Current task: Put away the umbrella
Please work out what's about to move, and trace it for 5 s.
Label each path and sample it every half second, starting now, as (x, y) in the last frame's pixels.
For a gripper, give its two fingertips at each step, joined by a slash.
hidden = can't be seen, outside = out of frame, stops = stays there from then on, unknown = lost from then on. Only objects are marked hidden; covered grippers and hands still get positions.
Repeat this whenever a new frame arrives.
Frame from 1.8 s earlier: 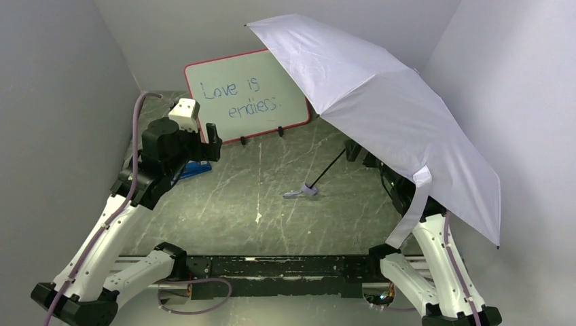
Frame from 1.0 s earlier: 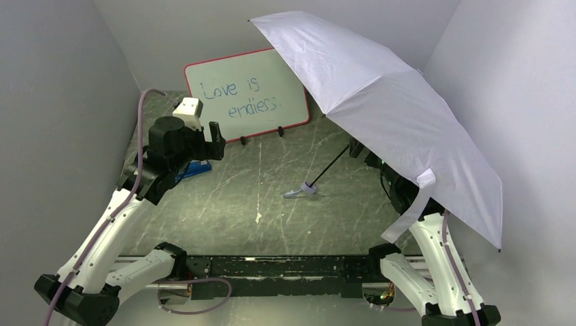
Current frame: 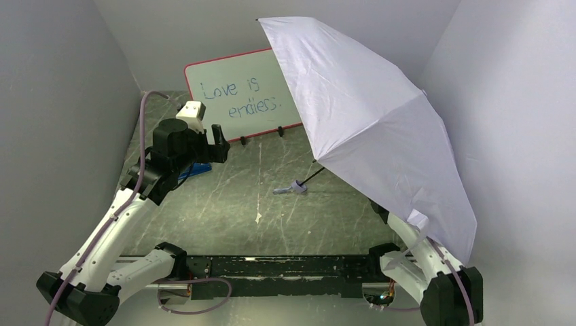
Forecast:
lavender umbrella with black lining: (373, 129) (378, 125) (383, 122) (394, 125) (408, 126) (416, 99) (424, 74) (424, 62) (415, 61) (386, 80) (375, 99)
robot's left gripper: (203, 142)/(229, 144) (206, 146)/(231, 148) (217, 146)/(240, 151) (219, 129)/(243, 137) (221, 110)/(246, 118) (251, 103)/(266, 116) (307, 123)/(314, 144) (325, 122)/(332, 141) (338, 122)/(342, 134) (340, 122)/(342, 129) (339, 124)/(339, 125)
robot's right gripper: (350, 137)/(363, 154) (349, 134)/(359, 147) (354, 134)/(357, 137) (367, 125)/(368, 126) (378, 98)/(379, 99) (353, 86)/(354, 86) (337, 83)/(338, 83) (327, 88)/(328, 88) (319, 90)/(320, 90) (313, 94)/(313, 94) (313, 94)/(313, 93)

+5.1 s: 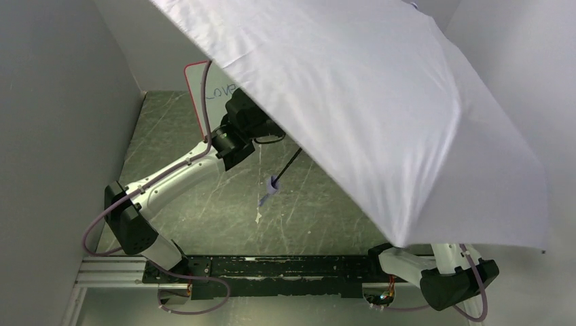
lavender umbrella with black lining: (373, 104) (391, 77) (383, 81) (376, 81) (376, 78) (375, 77) stops
robot's left gripper: (339, 126)/(339, 127) (328, 119)/(329, 120) (322, 118)/(322, 119) (318, 119)/(319, 120) stops
robot's right gripper: (313, 94)/(317, 92) (320, 95)/(326, 94) (335, 94)/(339, 94) (337, 85)/(336, 80) (347, 72)/(342, 63) (361, 46)/(353, 39) (358, 30)/(350, 23) (361, 18)/(353, 13) (358, 12)/(351, 9) (357, 9)/(350, 6) (348, 11)/(347, 10)

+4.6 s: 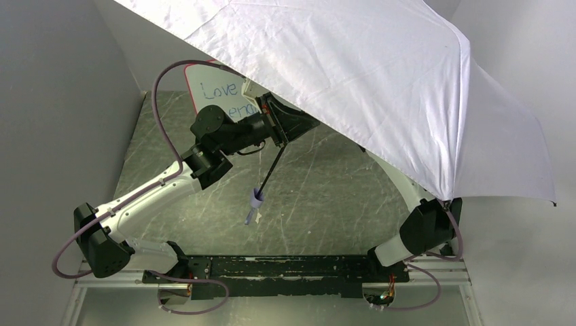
lavender umbrella with black lining: (367, 83) (373, 77) (378, 72) (334, 103) (337, 83) (355, 79) (351, 93) (333, 117) (338, 124) stops
robot's left gripper: (318, 120)/(319, 121) (317, 120)/(318, 121) (318, 133)/(319, 133) (319, 136)/(320, 136) (317, 131)/(321, 136) (313, 146)/(318, 155) (307, 154)/(308, 155) (310, 148)/(310, 149) stops
robot's right gripper: (356, 8)/(351, 6) (345, 21)/(344, 20) (335, 60)/(334, 60) (315, 106)/(315, 106) (317, 94)/(317, 95) (328, 84)/(329, 85) (333, 79)/(333, 80) (306, 118)/(307, 118) (309, 124)/(311, 124) (310, 122)/(313, 124) (305, 116)/(311, 120)

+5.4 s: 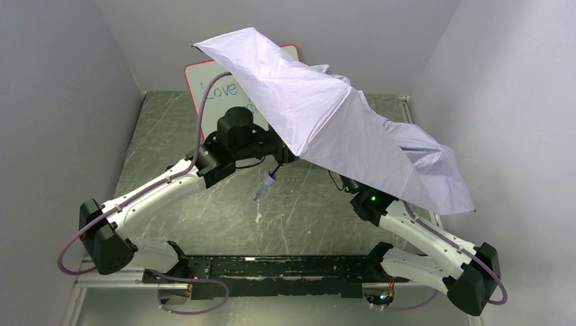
lavender umbrella with black lining: (338, 122) (346, 122) (359, 129) (360, 131) (359, 131) (358, 133) (351, 140) (357, 138) (365, 132) stops
robot's left gripper: (312, 150)/(312, 151) (310, 149)/(315, 157) (308, 157)/(312, 165) (309, 163)/(312, 168) (309, 167)/(310, 168) (310, 162)/(311, 163) (312, 157)/(313, 158) (307, 151)/(314, 163) (302, 156)/(311, 171) (306, 154)/(316, 166) (311, 156)/(317, 162)
robot's right gripper: (306, 113)/(309, 115) (314, 112)/(317, 114) (325, 112)/(328, 113) (325, 112)/(328, 114) (325, 113)/(328, 114) (322, 116)/(325, 117) (307, 137)/(310, 138) (318, 127)/(321, 129) (323, 123)/(326, 125) stops

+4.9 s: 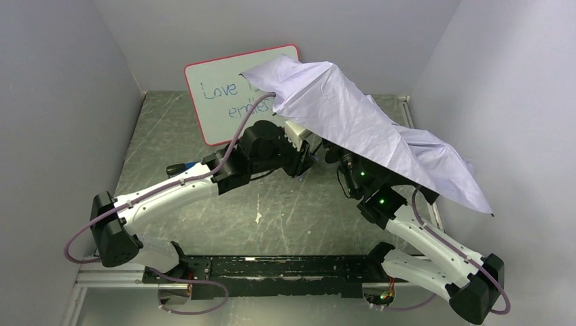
lavender umbrella with black lining: (366, 131) (355, 138) (351, 138) (352, 133) (342, 136) (332, 139) (322, 143) (315, 130) (298, 176) (287, 189) (289, 194)
robot's left gripper: (312, 156)/(317, 162) (305, 160)/(310, 166) (304, 160)/(310, 166) (305, 153)/(311, 159) (296, 149)/(302, 154) (277, 156)/(284, 161) (272, 161)/(279, 165) (267, 145)/(274, 149) (258, 188)/(264, 192) (257, 206)/(263, 210) (244, 218)/(259, 227)
robot's right gripper: (323, 123)/(326, 125) (311, 138)/(314, 140) (307, 145)/(310, 147) (311, 148)/(319, 153) (309, 180)/(320, 179) (315, 198)/(328, 196) (324, 191)/(338, 188) (335, 175)/(350, 172) (320, 191)/(335, 188) (315, 187)/(329, 182) (310, 164)/(327, 164)

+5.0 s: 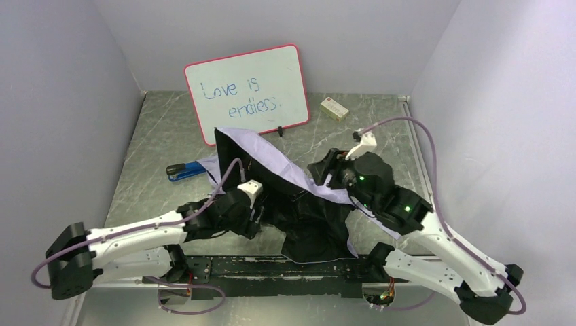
lavender umbrella with black lining: (289, 195) (285, 198) (284, 201) (282, 201) (282, 204) (283, 210) (286, 211) stops
robot's left gripper: (244, 218)/(260, 227) (257, 181)/(271, 194) (251, 139)/(275, 150) (240, 122)/(260, 130) (252, 165)/(255, 166) (261, 193)/(264, 194) (259, 179)/(275, 188) (232, 147)/(247, 151) (227, 157)/(229, 158) (226, 163)/(227, 163) (232, 180)/(232, 180)
robot's right gripper: (310, 165)/(326, 165) (302, 190)/(312, 191) (294, 199)/(302, 200) (292, 198)/(301, 199) (293, 198)/(301, 199) (292, 197)/(302, 198) (302, 175)/(316, 177) (334, 187)/(347, 191) (355, 207)/(359, 209) (360, 221)/(362, 223) (346, 224)/(347, 224)

